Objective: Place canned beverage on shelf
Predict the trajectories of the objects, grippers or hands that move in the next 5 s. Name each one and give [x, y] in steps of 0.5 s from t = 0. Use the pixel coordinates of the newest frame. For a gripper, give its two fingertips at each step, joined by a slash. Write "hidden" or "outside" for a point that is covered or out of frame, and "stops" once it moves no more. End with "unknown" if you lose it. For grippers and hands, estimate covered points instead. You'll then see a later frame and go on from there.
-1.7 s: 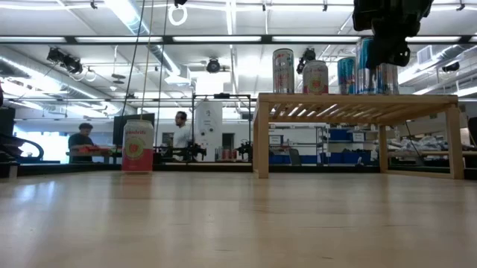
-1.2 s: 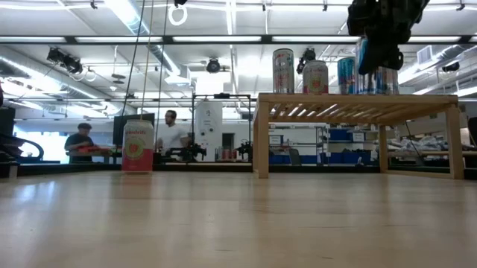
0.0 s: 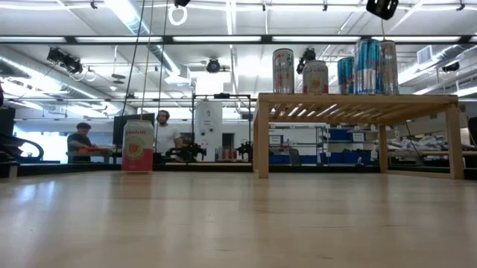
robot's left gripper: outside outside outside outside outside outside outside outside outside [220, 34]/outside [168, 72]/[181, 65]
robot's right gripper: outside outside outside outside/[350, 3] outside/[349, 5] outside/[345, 11] [344, 6]/[340, 18] stops

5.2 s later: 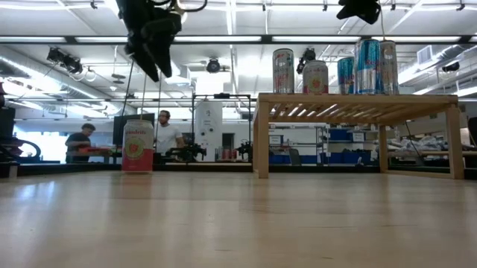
pink and white Spindrift can: [138, 147] [138, 147] [138, 147] [141, 146] [142, 146] [142, 146] [145, 141] [162, 116] [195, 65] [218, 40] [226, 36]
robot's left gripper: [159, 76]/[173, 72] [139, 92]/[155, 92] [134, 111]/[152, 110] [137, 122]/[157, 118] [133, 131]/[153, 130] [137, 133]/[155, 131] [137, 133]/[152, 132] [152, 109]/[166, 104] [189, 54]/[204, 40] [209, 38]/[223, 19] [221, 30]/[235, 10]
robot's right gripper: [342, 4]/[340, 17] [342, 4]/[340, 18] [342, 4]/[340, 18] [342, 4]/[340, 18] [342, 4]/[340, 17] [342, 4]/[340, 17] [342, 4]/[340, 18] [344, 6]/[343, 20] [343, 12]/[343, 25] outside/[336, 12] outside

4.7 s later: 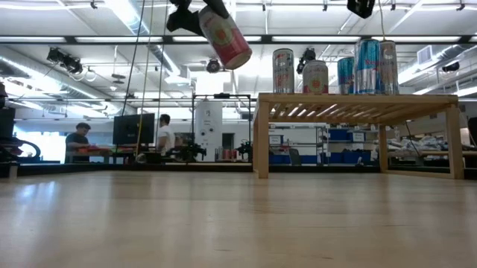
pink and white Spindrift can: [225, 37] [227, 36] [229, 35] [231, 33] [232, 31] [235, 27] [240, 22] [242, 19] [243, 18] [248, 20] [254, 22]
robot's left gripper: [215, 35]/[230, 16] [223, 29]/[237, 8] [223, 29]/[237, 9] [222, 30]/[235, 10] [224, 28]/[237, 8] [226, 26]/[239, 6] [230, 21]/outside [230, 22]/outside [231, 21]/outside [235, 26]/[252, 1] [242, 26]/[259, 1]
robot's right gripper: outside outside outside outside outside outside outside outside outside/[280, 3] [256, 3]/[263, 13] [246, 30]/[259, 28]

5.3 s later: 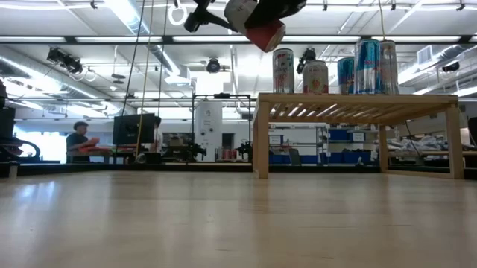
pink and white Spindrift can: [255, 22] [256, 21] [256, 21] [257, 19] [258, 19] [265, 24] [277, 33] [291, 46] [304, 59] [313, 63] [322, 66]
robot's left gripper: [241, 27]/[258, 2] [243, 26]/outside [242, 26]/outside [242, 27]/outside [245, 24]/outside [244, 24]/outside [245, 23]/outside [248, 14]/outside outside outside outside
robot's right gripper: [250, 25]/[261, 23] [253, 26]/[264, 24] [253, 26]/[264, 24] [252, 22]/[263, 20] [253, 23]/[265, 20] [254, 23]/[267, 22] [267, 33]/[282, 32] [283, 48]/[301, 45] [292, 60]/[313, 56] [303, 63]/[326, 62] [311, 64]/[335, 62]

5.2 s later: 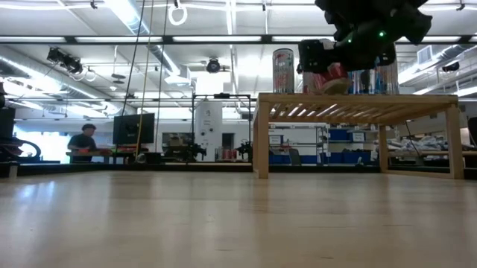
pink and white Spindrift can: [325, 68] [322, 69] [315, 75] [311, 79] [312, 79] [330, 79] [341, 80] [345, 80] stops
robot's right gripper: [314, 70]/[339, 69] [310, 74]/[337, 72] [304, 83]/[330, 81] [300, 77]/[326, 75] [294, 65]/[320, 62] [286, 45]/[311, 41] [291, 12]/[319, 10] outside outside outside outside

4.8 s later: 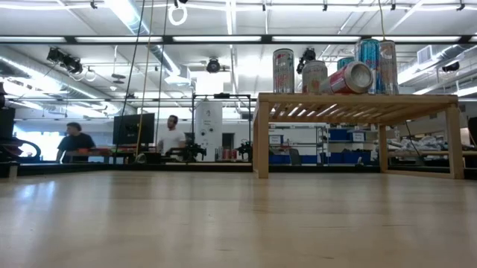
robot's right gripper: outside outside outside outside outside outside outside outside outside outside outside/[311, 3]

